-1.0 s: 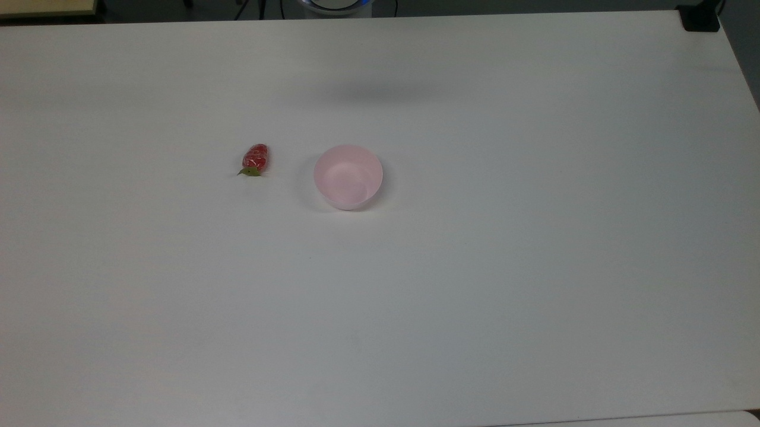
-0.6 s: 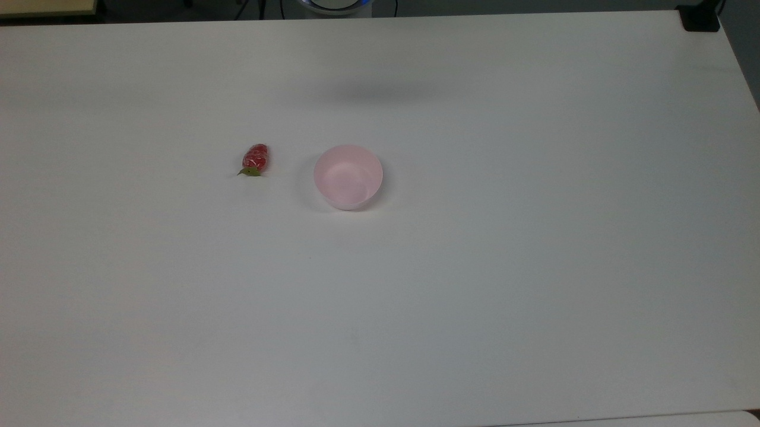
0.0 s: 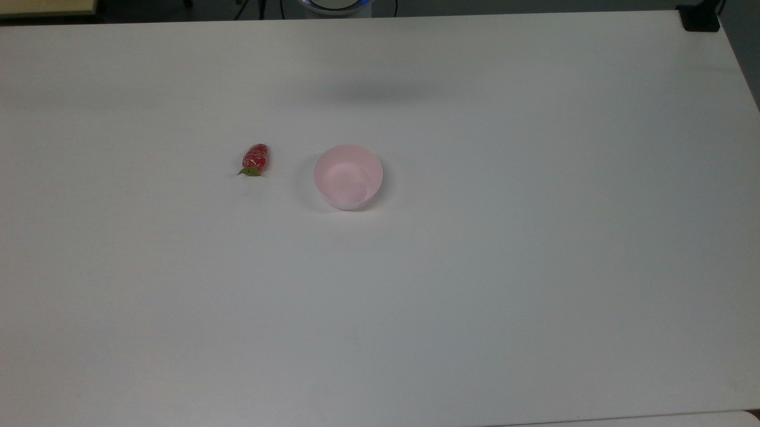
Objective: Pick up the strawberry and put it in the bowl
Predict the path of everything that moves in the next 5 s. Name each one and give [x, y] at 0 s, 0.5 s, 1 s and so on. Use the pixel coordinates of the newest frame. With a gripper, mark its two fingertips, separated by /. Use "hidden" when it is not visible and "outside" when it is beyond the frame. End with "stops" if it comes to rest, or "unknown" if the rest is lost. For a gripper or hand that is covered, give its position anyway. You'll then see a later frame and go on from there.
black two-finger robot gripper: outside outside outside [225, 11]/[301, 4] [190, 54]/[259, 54] [192, 90]/[251, 98] [207, 124]/[259, 138] [220, 145]/[269, 158] [228, 156]/[274, 168] [238, 163]/[273, 173] [247, 167]/[278, 176]

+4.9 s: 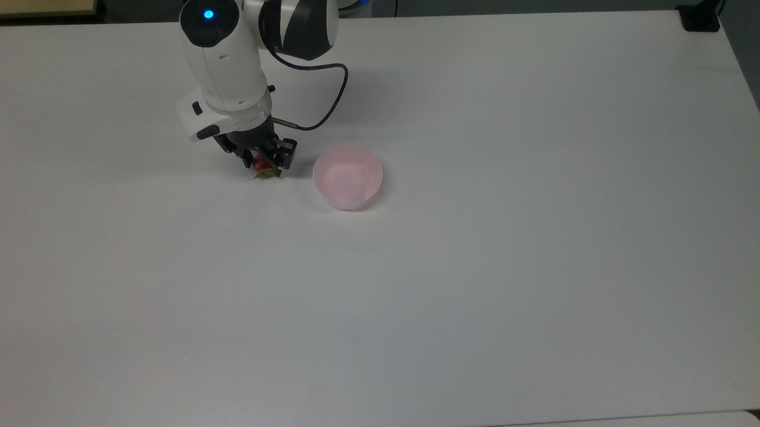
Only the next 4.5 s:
red strawberry: [265, 164] [266, 164] [267, 167] [272, 157] [337, 158] [348, 162] [341, 184] [355, 185] stops
black two-finger robot gripper: [248, 167]/[278, 177] [242, 164]/[283, 175] [253, 167]/[278, 174] [260, 159]/[285, 165] [324, 162]/[350, 166] [335, 167]/[361, 171] [317, 163]/[359, 171] [300, 140]/[359, 151] [274, 43]/[344, 57] outside

